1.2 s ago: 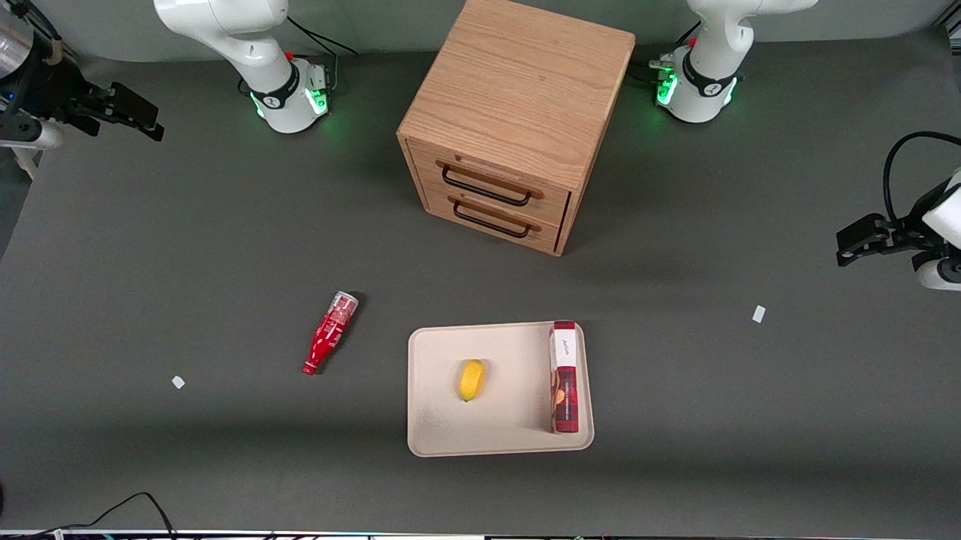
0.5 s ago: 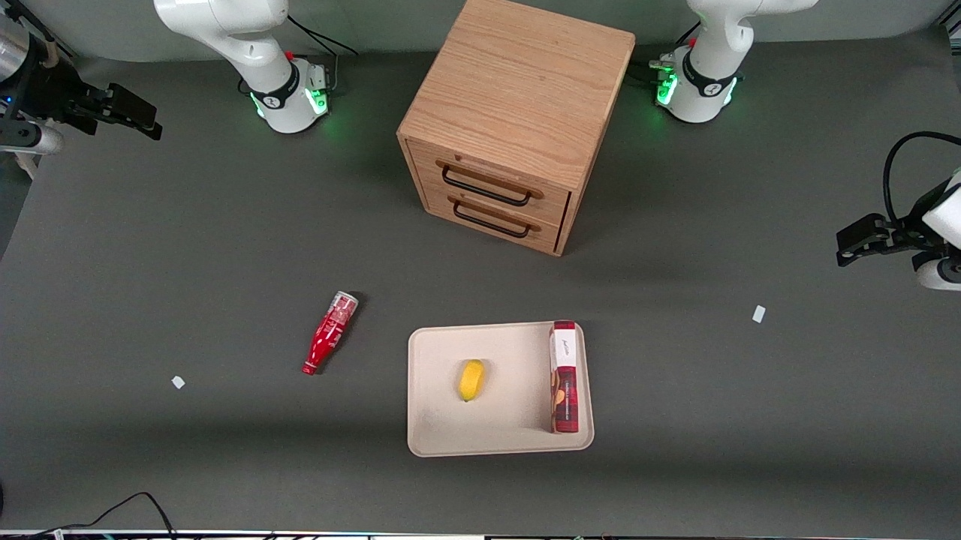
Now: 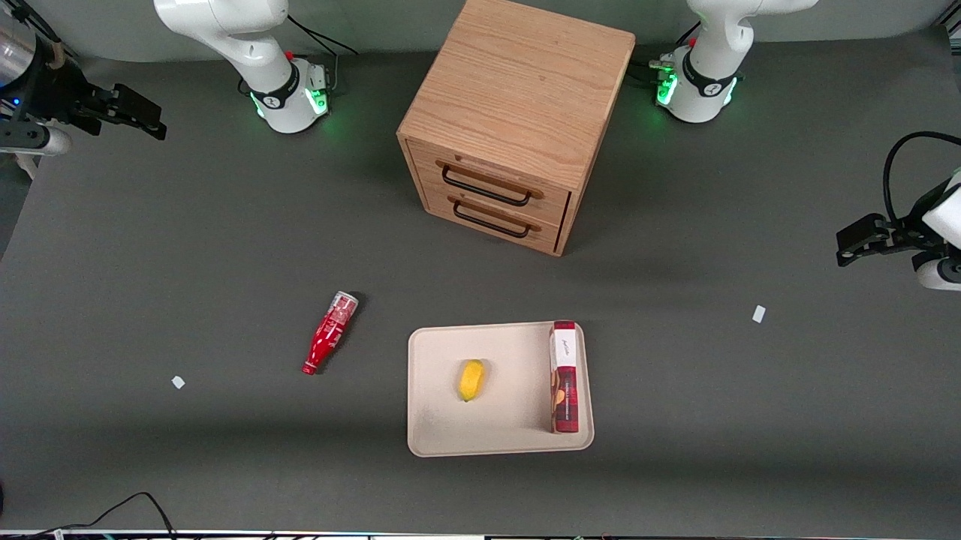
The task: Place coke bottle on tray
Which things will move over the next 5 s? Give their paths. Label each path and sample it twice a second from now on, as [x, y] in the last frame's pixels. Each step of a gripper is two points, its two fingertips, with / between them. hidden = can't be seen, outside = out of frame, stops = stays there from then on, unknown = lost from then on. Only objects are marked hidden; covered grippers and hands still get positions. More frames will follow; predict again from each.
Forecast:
red coke bottle: [332, 330] [332, 330] [332, 330] [332, 330] [332, 330] [332, 330] [321, 320] [308, 306] [345, 319] [411, 358] [428, 380]
gripper: [103, 131]/[163, 135] [154, 176]/[206, 187] [277, 259]/[316, 282] [306, 297]/[339, 319] [319, 312]/[349, 332] [325, 320]/[345, 333] [325, 324]/[344, 335] [290, 301]/[315, 309] [343, 302]/[371, 304] [407, 355]/[430, 356] [423, 371]/[445, 373]

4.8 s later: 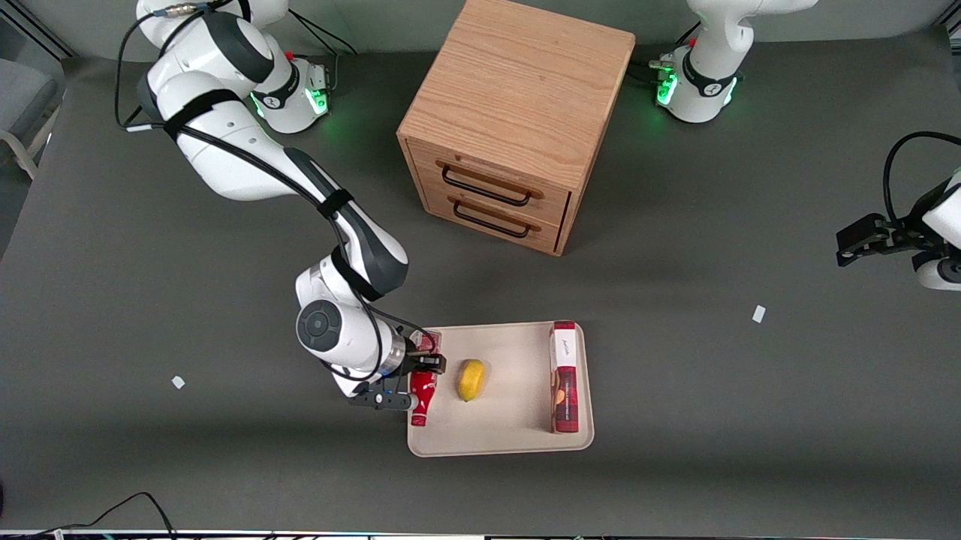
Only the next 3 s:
red coke bottle: [423, 376] [428, 383] [429, 387] [435, 386] [437, 386] [441, 386] [446, 386]
gripper: [418, 368]/[440, 369] [421, 378]/[442, 379] [422, 378]/[444, 380] [411, 378]/[448, 381] [410, 378]/[448, 382] [387, 378]/[430, 380] [217, 273]/[277, 275]

